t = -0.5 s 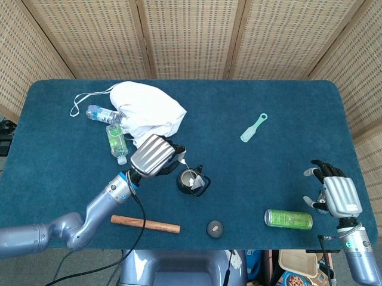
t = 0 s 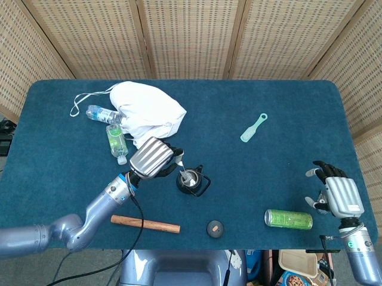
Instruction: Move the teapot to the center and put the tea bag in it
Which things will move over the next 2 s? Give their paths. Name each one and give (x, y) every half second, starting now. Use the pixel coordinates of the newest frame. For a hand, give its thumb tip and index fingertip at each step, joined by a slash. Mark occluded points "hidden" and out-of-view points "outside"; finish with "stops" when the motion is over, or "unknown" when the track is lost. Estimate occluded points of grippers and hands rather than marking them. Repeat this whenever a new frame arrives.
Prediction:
left robot hand: (177, 164)/(180, 160) (171, 173)/(174, 170) (154, 188)/(157, 185) (139, 193)/(151, 176) (130, 195)/(147, 170)

